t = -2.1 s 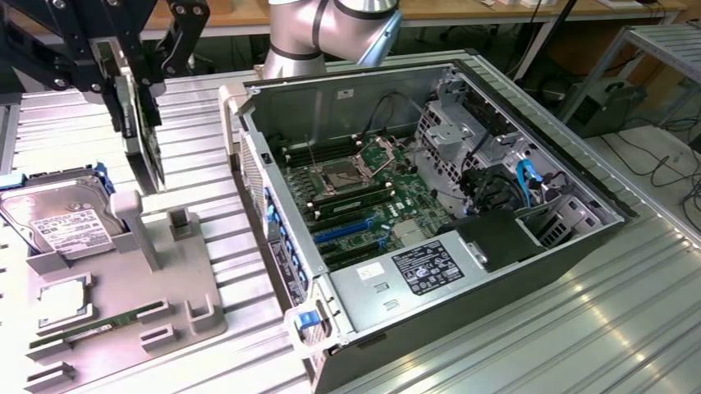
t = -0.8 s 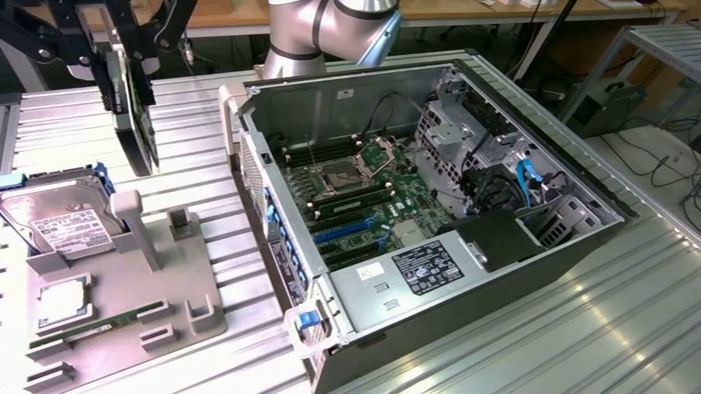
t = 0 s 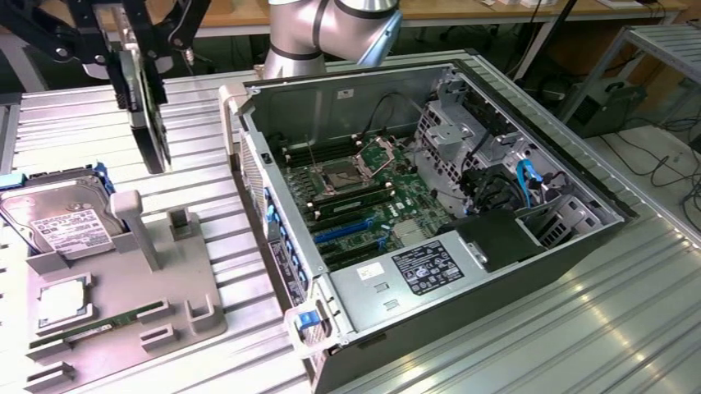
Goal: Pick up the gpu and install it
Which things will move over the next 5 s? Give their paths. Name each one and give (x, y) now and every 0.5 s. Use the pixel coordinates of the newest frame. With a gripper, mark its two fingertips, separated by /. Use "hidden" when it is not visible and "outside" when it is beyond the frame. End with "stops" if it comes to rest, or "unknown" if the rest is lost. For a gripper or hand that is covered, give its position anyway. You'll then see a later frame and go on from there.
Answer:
graphics card: (143, 106) (154, 105) (164, 103) (174, 101) (183, 100) (191, 99) (199, 98) (208, 97) (217, 96) (225, 95) (234, 94)
gripper: (157, 99)/(133, 103) (168, 98)/(145, 102) (175, 97)/(152, 101) (185, 96)/(162, 99) (193, 95)/(170, 98) (200, 94)/(178, 97) (208, 93)/(186, 96) (217, 92)/(195, 95) (225, 91)/(203, 94) (231, 90)/(210, 93) (239, 89)/(218, 92)

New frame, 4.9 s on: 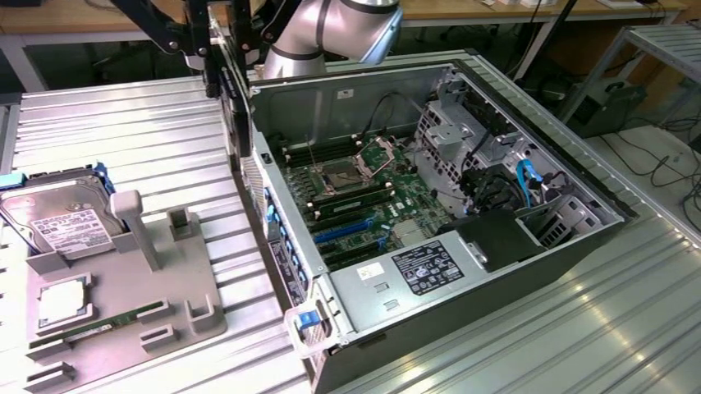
graphics card: (232, 94) (240, 93) (247, 92) (256, 91) (265, 90) (274, 89) (282, 88) (291, 86) (299, 86) (307, 85) (315, 83)
gripper: (238, 89)/(217, 92) (244, 88)/(223, 92) (250, 88)/(230, 91) (258, 87)/(238, 90) (265, 86)/(245, 89) (273, 85)/(254, 88) (284, 83)/(265, 86) (292, 82)/(274, 85) (299, 82)/(280, 84) (307, 81)/(289, 83) (315, 80)/(297, 82)

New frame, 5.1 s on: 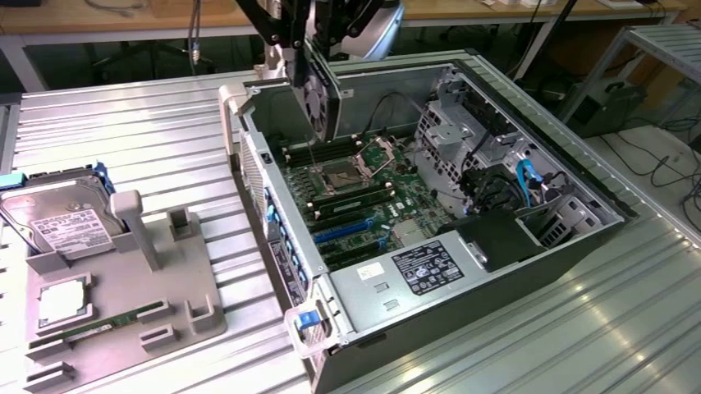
graphics card: (317, 83) (325, 82) (334, 82) (342, 81) (349, 80) (356, 79) (364, 78) (371, 77) (379, 77) (388, 76) (395, 75)
gripper: (316, 79)/(299, 82) (323, 78)/(306, 81) (330, 78)/(313, 80) (339, 77)/(322, 79) (346, 76)/(329, 78) (353, 75)/(337, 77) (361, 74)/(345, 76) (368, 73)/(352, 75) (375, 72)/(360, 74) (384, 71)/(369, 73) (392, 70)/(377, 72)

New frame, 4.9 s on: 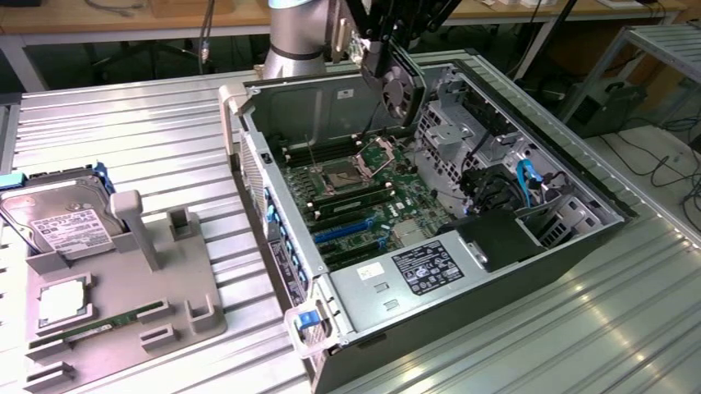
graphics card: (393, 76) (400, 74) (420, 71) (434, 69) (445, 68) (444, 68) (443, 68) stops
gripper: (391, 70)/(376, 72) (399, 69)/(384, 71) (413, 67)/(399, 70) (442, 64)/(429, 66) stops

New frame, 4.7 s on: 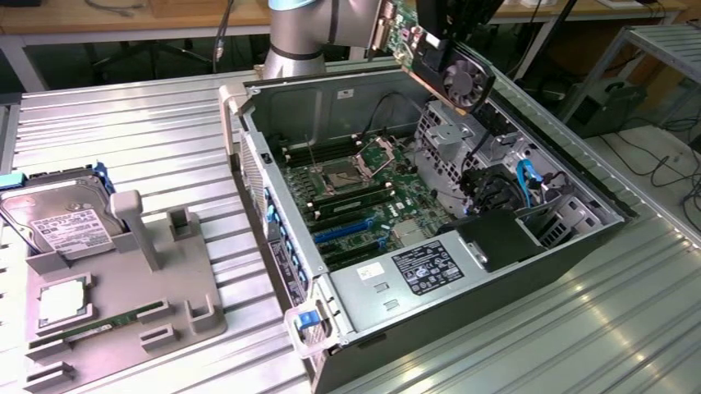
graphics card: (439, 65) (439, 64) (438, 63) (436, 63) (436, 62) (435, 61) (433, 61) (432, 59) stops

